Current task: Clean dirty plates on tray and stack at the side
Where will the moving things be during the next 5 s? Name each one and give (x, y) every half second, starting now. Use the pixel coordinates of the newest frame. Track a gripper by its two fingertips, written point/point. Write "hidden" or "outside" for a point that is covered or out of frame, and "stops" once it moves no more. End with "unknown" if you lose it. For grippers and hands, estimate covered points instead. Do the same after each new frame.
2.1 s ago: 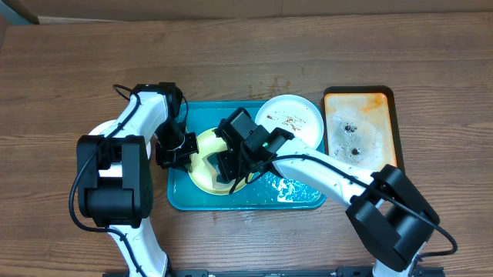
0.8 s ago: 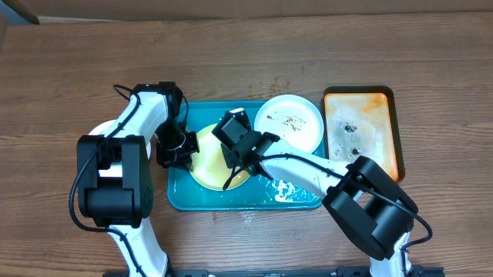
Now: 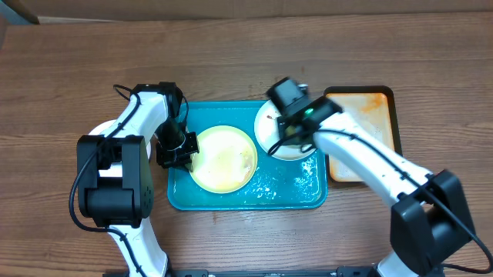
yellow plate: (223, 159) (218, 152) (208, 138) (198, 123) (196, 119) (197, 120) (199, 121) (198, 119) (187, 120) (156, 131) (124, 140)
green and yellow sponge: hidden (329, 131) (340, 136) (351, 141) (355, 143) (355, 143) (355, 142) (360, 132) (363, 128) stops
robot's left gripper: (190, 172)/(190, 171) (181, 160)/(181, 160) (149, 144)/(149, 144) (161, 131)/(161, 131) (171, 123)/(171, 123) (174, 123)/(174, 123) (174, 123)/(174, 123) (171, 116)/(171, 116) (170, 120)/(170, 120) (119, 136)/(120, 136) (80, 160)/(80, 160)
robot's right gripper: (302, 131)/(302, 131) (351, 124)/(351, 124) (361, 137)/(361, 137) (355, 144)/(355, 144) (357, 134)/(358, 134) (357, 141)/(357, 141) (356, 147)/(356, 147) (367, 124)/(367, 124) (367, 127)/(367, 127) stops

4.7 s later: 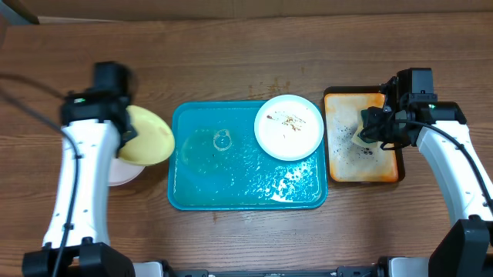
yellow plate: (143, 135) (114, 143) (112, 150) stops
white plate: (289, 128) (289, 128) (289, 128) (289, 128) (289, 128) (289, 128) (289, 139) (284, 153) (262, 148) (259, 151) (257, 153)
green and yellow sponge: (364, 129) (365, 130) (365, 130) (365, 131) (365, 131) (365, 131) (365, 132) (365, 131) (362, 135) (358, 143) (357, 133)
robot's left gripper: (102, 147)/(102, 147) (74, 164)/(74, 164) (73, 175)/(83, 164) (112, 153)/(126, 140) (204, 116)/(222, 114) (251, 146)/(269, 142) (263, 159)/(274, 155) (252, 165)/(252, 165) (227, 159)/(228, 159) (225, 156)/(225, 156) (223, 156)/(224, 156)
robot's right gripper: (369, 129)/(369, 129) (369, 130)/(369, 130) (369, 130)/(369, 130) (369, 130)/(369, 130) (369, 131)/(369, 131) (369, 131)/(369, 131) (369, 131)/(369, 131) (369, 132)/(369, 132) (364, 137)/(364, 137) (358, 147)/(358, 147) (354, 145)/(354, 145)

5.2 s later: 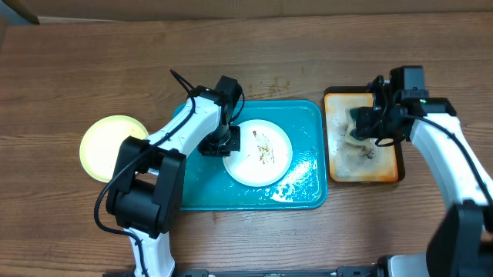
green and yellow sponge: (357, 127) (335, 128) (273, 127) (248, 142) (257, 144) (265, 146) (273, 148) (267, 155) (262, 158) (283, 147) (286, 145)
robot's right gripper: (359, 126)/(359, 126) (335, 130)/(335, 130) (277, 130)/(277, 130) (249, 141)/(249, 141) (261, 144)/(261, 144) (281, 157)/(281, 157) (277, 150)/(277, 150) (267, 157)/(267, 157) (266, 160)/(266, 160) (289, 150)/(289, 150) (294, 147)/(294, 147)

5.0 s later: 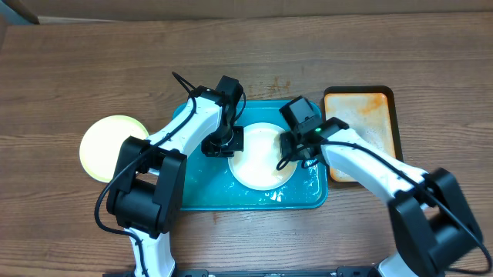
white plate: (262, 156) (262, 156) (230, 138) (216, 133) (233, 122) (230, 119) stops
green and yellow sponge: (286, 145) (330, 138) (360, 135) (359, 140) (359, 140) (359, 140) (359, 140) (359, 141) (357, 139) (354, 138) (353, 143)
robot's left gripper: (228, 156)/(229, 156) (227, 157)/(227, 157) (195, 137)/(195, 137) (186, 131)/(186, 131) (206, 124)/(206, 124) (205, 121)/(205, 121) stops
robot's right gripper: (294, 147)/(294, 147) (336, 137)/(336, 137) (362, 137)/(363, 137) (362, 142)/(362, 142) (361, 142)/(362, 142) (361, 142)/(362, 142) (361, 142)/(362, 142) (361, 142)/(362, 142) (361, 137)/(361, 137) (352, 144)/(352, 144) (353, 139)/(354, 139)

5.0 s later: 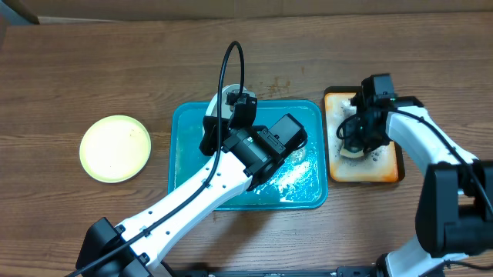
white plate: (229, 118) (229, 118) (229, 118) (229, 119) (229, 119) (229, 119) (198, 124) (168, 131) (142, 139) (116, 148) (114, 148)
robot's left gripper: (204, 120)/(204, 120) (204, 120)/(204, 120) (204, 120)/(204, 120) (203, 121)/(203, 121) (204, 122)/(204, 122) (204, 122)/(204, 122) (182, 119)/(182, 119) (119, 140)/(120, 140) (84, 154)/(84, 154) (70, 166)/(87, 150) (95, 158)/(118, 140)
robot's right gripper: (353, 139)/(354, 139) (355, 132)/(355, 132) (352, 145)/(352, 145) (356, 135)/(357, 135) (355, 142)/(355, 142) (347, 149)/(361, 149) (356, 132)/(373, 133) (355, 136)/(374, 137) (355, 136)/(374, 137) (355, 136)/(374, 137) (347, 132)/(367, 133)

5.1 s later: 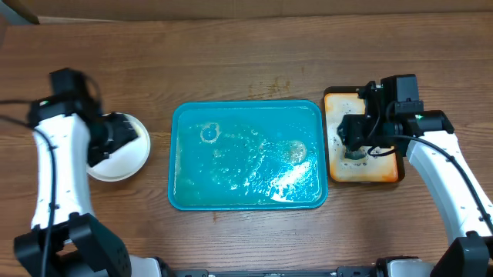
robot's left gripper: (108, 156)/(135, 139) (138, 180)/(177, 169) (146, 183)/(185, 175) (137, 179)/(180, 176) stops
robot's right gripper: (339, 132)/(361, 132) (338, 153)/(374, 158) (350, 152)/(389, 153) (357, 162)/(399, 161) (357, 162)/(399, 161) (364, 161)/(407, 159) (366, 154)/(409, 146) (353, 158)/(393, 151) stops

